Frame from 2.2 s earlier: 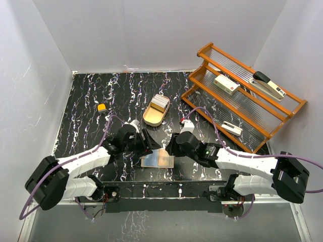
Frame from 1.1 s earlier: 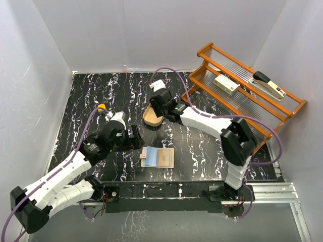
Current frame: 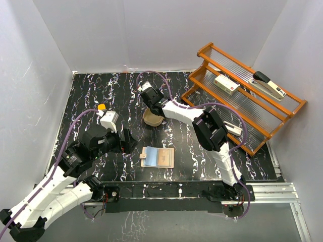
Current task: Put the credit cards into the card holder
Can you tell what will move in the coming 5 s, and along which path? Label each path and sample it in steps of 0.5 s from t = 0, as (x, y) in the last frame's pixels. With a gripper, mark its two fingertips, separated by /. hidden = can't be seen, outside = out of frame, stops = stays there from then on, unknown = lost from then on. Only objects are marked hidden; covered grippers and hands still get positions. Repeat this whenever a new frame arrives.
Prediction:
robot's left gripper: (121, 139)/(138, 141) (120, 138)/(138, 141) (120, 138)/(138, 141) (120, 138)/(138, 141) (120, 138)/(138, 141) (120, 139)/(138, 141) (122, 141)/(137, 142) (130, 151)/(142, 150) (134, 160)/(145, 159) (135, 160)/(147, 158) (131, 159)/(141, 157)
robot's right gripper: (159, 107)/(166, 103) (160, 107)/(164, 103) (160, 106)/(163, 104) (160, 106)/(163, 104) (160, 105)/(162, 103) (158, 106)/(160, 105) (160, 110)/(161, 109) (165, 129)/(166, 129) (164, 145)/(166, 145) (165, 152)/(166, 152) (165, 154)/(166, 154)

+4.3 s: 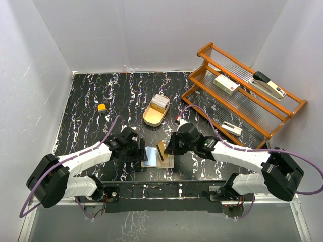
gold card with black stripe: (162, 151) (163, 152) (163, 154) (162, 156) (161, 156) stops
robot's left gripper: (135, 161)/(147, 159) (132, 159)/(143, 157) (126, 160)/(136, 158) (134, 160)/(143, 157) (138, 160)/(144, 158) (137, 161)/(138, 160) (138, 161)/(139, 161) (139, 161)/(140, 161) (140, 161)/(141, 160) stops
robot's right gripper: (164, 152)/(165, 152) (166, 154)/(167, 154) (165, 155)/(166, 155) (165, 156)/(166, 156) (163, 158)/(164, 158) (162, 159)/(164, 159) (161, 159)/(162, 159) (161, 158)/(162, 158) (160, 157)/(161, 158) (160, 154)/(166, 155) (158, 154)/(165, 155)

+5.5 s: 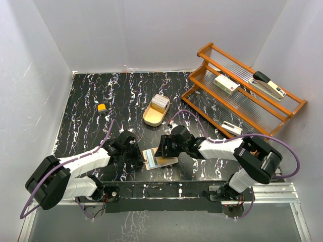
robot's left gripper: (144, 161)/(145, 160) (144, 160)/(145, 160) (145, 160)/(145, 160) (145, 160)/(146, 160) (143, 159)/(145, 158) (135, 150)/(145, 147) (126, 144)/(142, 142) (120, 137)/(137, 139) stops
robot's right gripper: (155, 155)/(162, 155) (152, 157)/(159, 157) (157, 153)/(165, 153) (152, 156)/(159, 155) (156, 152)/(165, 150) (159, 119)/(169, 115) (157, 107)/(167, 101) (157, 107)/(166, 99) (159, 106)/(165, 100) (160, 105)/(165, 101) (161, 104)/(164, 101)

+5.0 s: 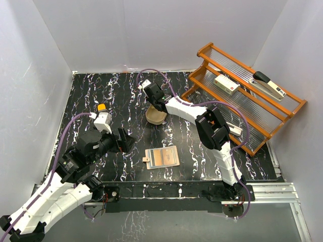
orange credit card: hidden hidden hidden hidden hidden (157, 130) (156, 139) (156, 140) (156, 143) (155, 152) (153, 156)
robot's left gripper: (119, 136)/(136, 138) (119, 137)/(136, 138) (117, 139)/(135, 139) (121, 140)/(137, 140) (131, 142)/(142, 139) (145, 138)/(150, 135) (150, 137)/(152, 136) (151, 136)/(151, 136) (152, 139)/(152, 139) (152, 148)/(153, 148) (148, 151)/(149, 151)
robot's right gripper: (161, 104)/(164, 101) (161, 103)/(163, 101) (161, 103)/(162, 102) (161, 102)/(162, 101) (163, 118)/(164, 118) (159, 130)/(160, 129) (158, 138)/(159, 138) (158, 139)/(159, 138) (167, 137)/(173, 137) (172, 145)/(179, 144) (170, 153)/(175, 153)

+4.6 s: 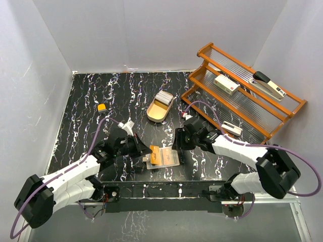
open card holder wallet: (162, 157) (159, 159) (156, 160) stops
gold card with black stripe: (157, 158) (154, 160) (151, 162) stops
orange credit card: (155, 155) (153, 157) (151, 160) stops
robot's left gripper: (151, 151)/(152, 150) (148, 152)/(149, 152) (148, 156)/(148, 156) (148, 158)/(148, 158) (148, 156)/(148, 156) (148, 158)/(149, 158) (148, 159)/(148, 158) (147, 159)/(148, 159) (148, 158)/(148, 157) (149, 157)/(149, 157) (147, 156)/(149, 154)
robot's right gripper: (172, 148)/(179, 147) (169, 154)/(172, 153) (168, 154)/(171, 153) (168, 155)/(171, 154) (170, 156)/(174, 155) (167, 157)/(170, 156) (167, 155)/(170, 155) (167, 156)/(170, 155) (167, 156)/(169, 155) (168, 159)/(171, 159) (167, 157)/(172, 157)

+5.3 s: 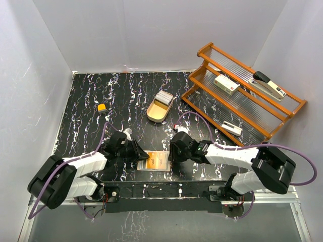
robot's right gripper: (168, 159)/(173, 158) (168, 159)/(171, 159) (168, 159)/(171, 158) (168, 160)/(171, 159) (167, 157)/(171, 157) (158, 158)/(164, 158) (155, 158)/(161, 158) (156, 157)/(161, 157) (157, 157)/(162, 157) (158, 157)/(162, 158) (166, 158)/(171, 158)

